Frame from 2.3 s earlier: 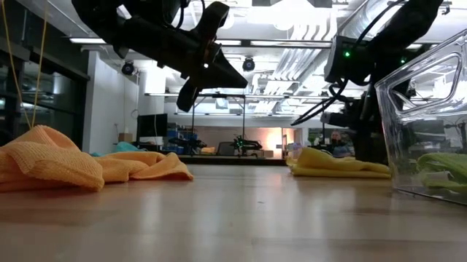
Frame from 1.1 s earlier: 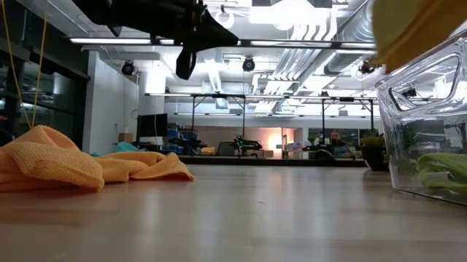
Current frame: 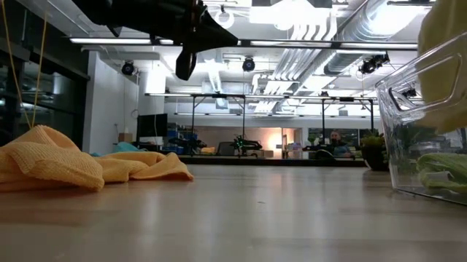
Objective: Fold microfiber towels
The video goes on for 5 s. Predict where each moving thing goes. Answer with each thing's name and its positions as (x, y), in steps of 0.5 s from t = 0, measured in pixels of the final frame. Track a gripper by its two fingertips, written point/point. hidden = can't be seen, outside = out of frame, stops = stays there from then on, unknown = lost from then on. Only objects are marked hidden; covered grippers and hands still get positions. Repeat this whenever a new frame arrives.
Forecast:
yellow microfiber towel: (451, 65) (439, 105) (445, 144) (449, 152) stops
orange microfiber towel: (82, 164) (82, 164) (82, 164) (82, 164) (82, 164) (82, 164) (82, 164) (82, 164) (82, 164) (107, 164) (236, 165)
robot's left gripper: (237, 41)/(237, 41) (237, 42)/(237, 42) (237, 43)/(237, 43) (237, 43)/(237, 43) (237, 43)/(237, 43) (235, 2)/(235, 2) outside outside outside outside (168, 28)/(168, 28)
robot's right gripper: outside outside outside outside outside (371, 9)/(388, 25) (263, 25)/(270, 52) (252, 80)/(253, 82) (174, 146)/(174, 146) (240, 181)/(240, 181) (338, 172)/(338, 172)

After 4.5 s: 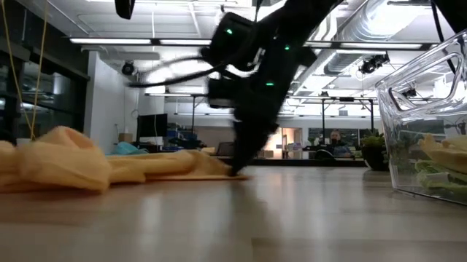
orange microfiber towel: (107, 164) (236, 165) (248, 164) (247, 164) (257, 164) (278, 165) (282, 165) (283, 165) (283, 165) (285, 159) (298, 149)
robot's left gripper: outside (168, 28)/(168, 28) (207, 106)/(207, 106) (206, 166)/(206, 166) (191, 171)/(191, 171) (177, 152)/(177, 152) (206, 116)/(206, 116) (220, 100)/(220, 100) (223, 94)/(223, 94) (225, 80)/(225, 80) (223, 92)/(224, 91)
robot's right gripper: (240, 181)/(240, 181) (338, 172)/(338, 172) (341, 146)/(341, 146) (318, 171)/(318, 171) (335, 185)/(335, 185) (376, 175)/(376, 175) (370, 132)/(370, 132) (375, 163)/(389, 168) (368, 174)/(381, 178) (344, 138)/(344, 138) (340, 76)/(340, 76)

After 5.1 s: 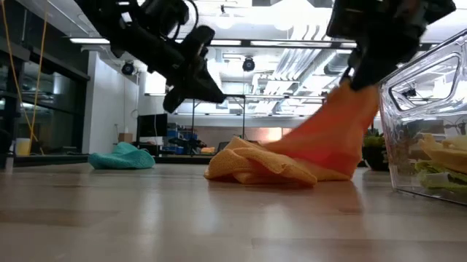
orange microfiber towel: (301, 147) (299, 149) (299, 149) (299, 149) (298, 149) (298, 148) (295, 148) (270, 134) (235, 100) (248, 106) (250, 113)
robot's left gripper: (223, 101)/(224, 99) (238, 126)/(243, 119) (245, 144)/(245, 143) (248, 154)/(245, 156) (251, 161)/(248, 164) (260, 165)/(258, 169) (254, 160)/(254, 160) (229, 108)/(229, 108) (204, 47)/(204, 47) (193, 54)/(193, 54) (178, 56)/(178, 56)
robot's right gripper: (352, 90)/(352, 90) (340, 101)/(340, 101) (340, 101)/(340, 101) (336, 102)/(336, 102) (335, 101)/(335, 101) (332, 98)/(332, 98) (332, 98)/(332, 98) (301, 73)/(301, 73) (290, 48)/(290, 48) (299, 45)/(299, 45) (319, 72)/(319, 72)

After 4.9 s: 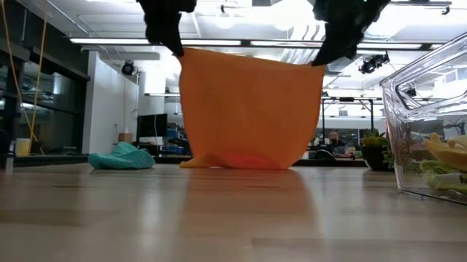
orange microfiber towel: (250, 112) (247, 116) (245, 120) (250, 137) (252, 151) (252, 162) (255, 164) (256, 168) (259, 169) stops
robot's left gripper: (180, 57)/(180, 57) (141, 81)/(141, 81) (119, 85)/(119, 85) (165, 101)/(165, 101) (175, 123)/(175, 123) (173, 146)/(173, 146) (179, 152)/(179, 152) (175, 152)/(178, 153) (171, 116)/(176, 115) (182, 74)/(187, 69) (184, 37)/(185, 27)
robot's right gripper: (314, 69)/(314, 69) (344, 59)/(344, 59) (345, 66)/(345, 66) (330, 102)/(330, 102) (324, 138)/(324, 138) (317, 157)/(317, 157) (316, 159)/(316, 159) (314, 159)/(319, 159) (320, 146)/(337, 142) (317, 148)/(336, 146) (334, 152)/(349, 149)

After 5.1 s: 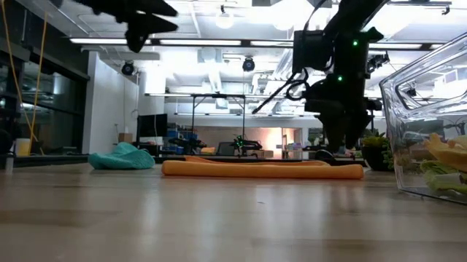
orange microfiber towel: (262, 169) (262, 169) (262, 169) (274, 169) (305, 169) (328, 168) (325, 159) (299, 152) (287, 157) (282, 165) (282, 167)
robot's left gripper: (178, 28)/(177, 16) (150, 19)/(148, 6) (153, 28)/(152, 17) (152, 34)/(152, 24) (151, 38)/(152, 28) (151, 39)/(152, 29) (152, 40)/(153, 29) (151, 41)/(153, 31) stops
robot's right gripper: (334, 152)/(348, 149) (348, 140)/(370, 150) (327, 165)/(351, 170) (318, 177)/(340, 177) (344, 175)/(345, 175) (382, 163)/(382, 163) (340, 126)/(340, 126) (296, 120)/(296, 120) (268, 140)/(268, 140) (246, 118)/(256, 131) (292, 125)/(313, 136)

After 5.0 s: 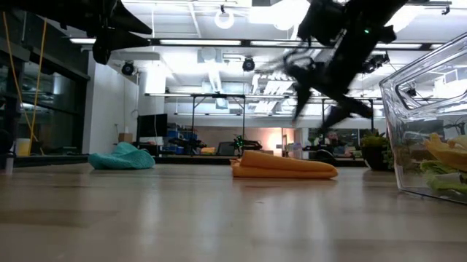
orange microfiber towel: (282, 167) (282, 167) (281, 166) (325, 140) (400, 53) hidden hidden (464, 47) (463, 102) (463, 138) (463, 138)
robot's left gripper: (150, 44)/(152, 34) (150, 44)/(152, 35) (148, 50)/(150, 41) stops
robot's right gripper: (292, 125)/(313, 136) (298, 168)/(322, 176) (298, 172)/(306, 175) (325, 119)/(325, 119) outside outside outside outside outside outside outside

